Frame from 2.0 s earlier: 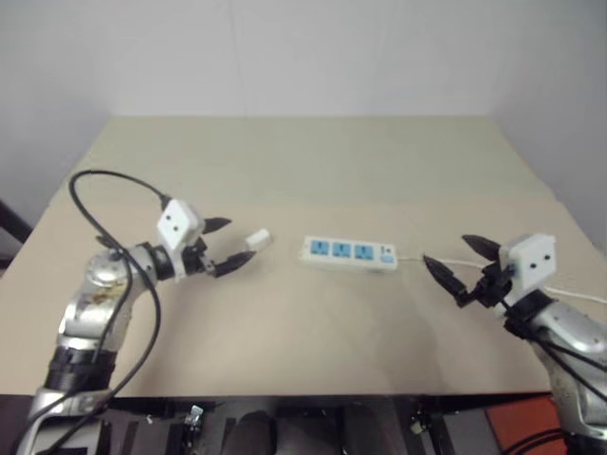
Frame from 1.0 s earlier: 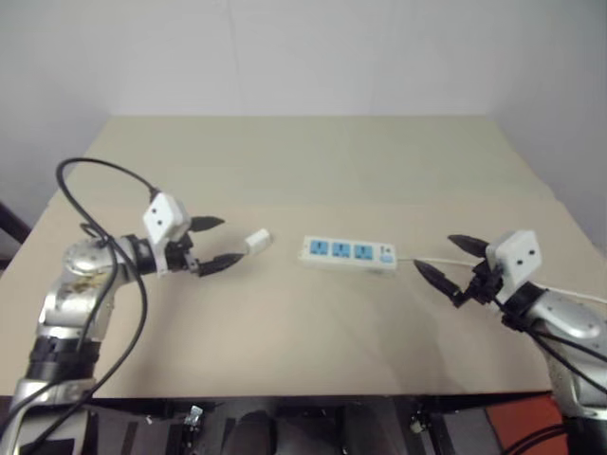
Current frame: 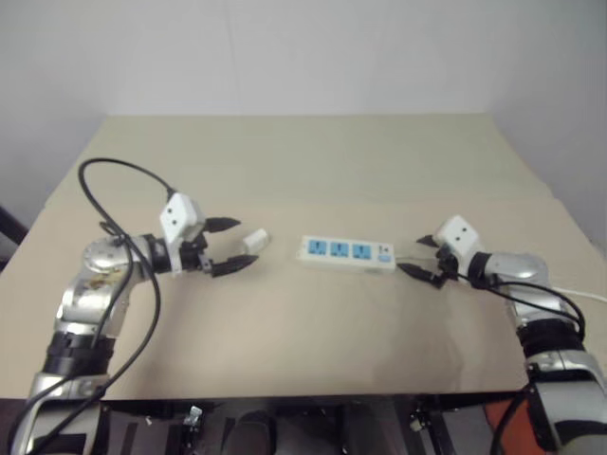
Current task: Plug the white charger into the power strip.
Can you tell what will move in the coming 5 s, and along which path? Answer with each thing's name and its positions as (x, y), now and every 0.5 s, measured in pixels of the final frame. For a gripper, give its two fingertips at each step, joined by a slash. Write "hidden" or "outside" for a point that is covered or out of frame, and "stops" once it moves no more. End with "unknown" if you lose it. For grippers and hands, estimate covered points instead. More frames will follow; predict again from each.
white power strip with blue sockets: (347, 254) (348, 238) (349, 248) (345, 265) (343, 273) (342, 275) (342, 275) (342, 275) (342, 276) (338, 275) (335, 273)
right gripper: (415, 241)/(396, 264) (402, 257)/(397, 262) (405, 269)/(399, 275) (406, 281)/(392, 297) (407, 285)/(385, 312) (392, 275)/(367, 302) (370, 272)/(347, 299) (371, 273)/(348, 299) (372, 273)/(348, 299) (369, 272)/(347, 298) (365, 272)/(344, 298)

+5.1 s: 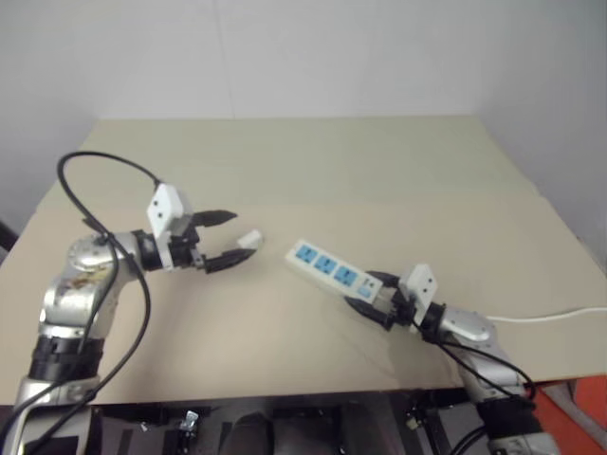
white power strip with blue sockets: (334, 273) (328, 282) (318, 303) (315, 305) (316, 307) (316, 306) (316, 304) (316, 303) (316, 303) (315, 303) (311, 301)
white charger: (249, 242) (249, 242) (249, 242) (249, 242) (249, 242) (249, 242) (249, 242) (249, 242) (274, 218) (313, 198) (333, 253)
left gripper: (238, 215)/(257, 250) (235, 213)/(253, 249) (223, 202)/(238, 238) (218, 190)/(230, 226) (236, 201)/(243, 234) (239, 210)/(249, 238) (242, 219)/(255, 242) (244, 229)/(259, 246) (277, 208)/(285, 221) (324, 186)/(329, 200) (346, 240)/(348, 257)
right gripper: (364, 272)/(343, 298) (358, 273)/(346, 306) (346, 287)/(343, 325) (342, 288)/(341, 326) (343, 290)/(342, 328) (344, 290)/(341, 328) (345, 290)/(340, 327) (346, 290)/(339, 327) (346, 290)/(339, 327) (344, 289)/(338, 325) (340, 287)/(334, 323)

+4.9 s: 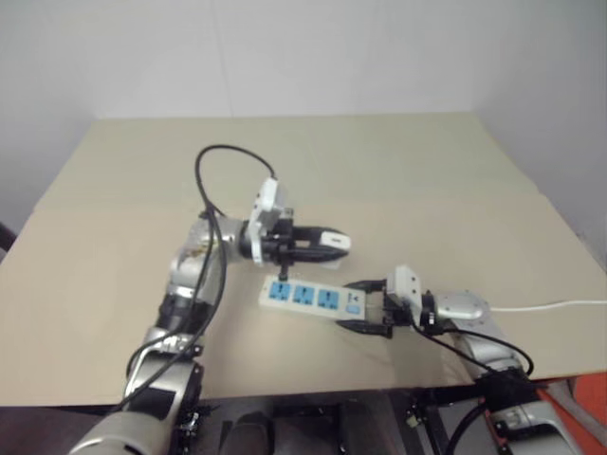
white charger: (334, 249) (331, 268) (330, 278) (331, 285) (331, 291) (332, 293) (332, 296) (330, 297) (322, 300) stops
left gripper: (347, 235)/(349, 253) (343, 258)/(345, 275) (343, 269)/(344, 285) (343, 277)/(344, 294) (343, 284)/(344, 300) (343, 285)/(345, 302) (343, 287)/(345, 304) (341, 288)/(343, 305) (331, 290)/(334, 306) stops

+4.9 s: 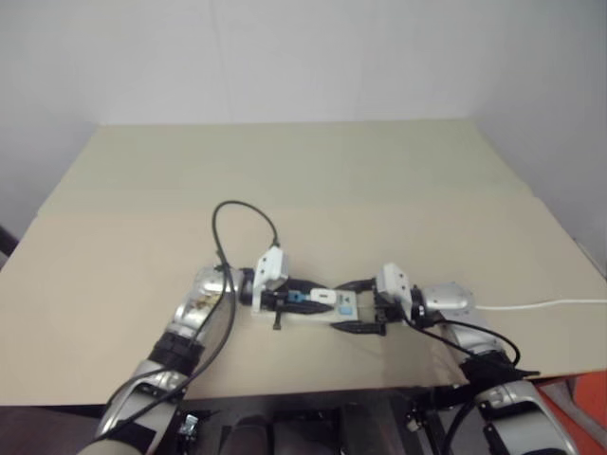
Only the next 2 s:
white power strip with blue sockets: (305, 305) (305, 305) (307, 305) (316, 302) (324, 299)
white charger: (323, 300) (323, 300) (325, 300) (335, 298) (345, 296)
left gripper: (332, 291)/(335, 308) (322, 282)/(324, 321) (288, 275)/(288, 315) (263, 262)/(264, 302) (238, 249)/(239, 290)
right gripper: (333, 288)/(330, 324) (333, 288)/(330, 324) (332, 286)/(331, 326) (384, 276)/(378, 316) (436, 265)/(425, 306)

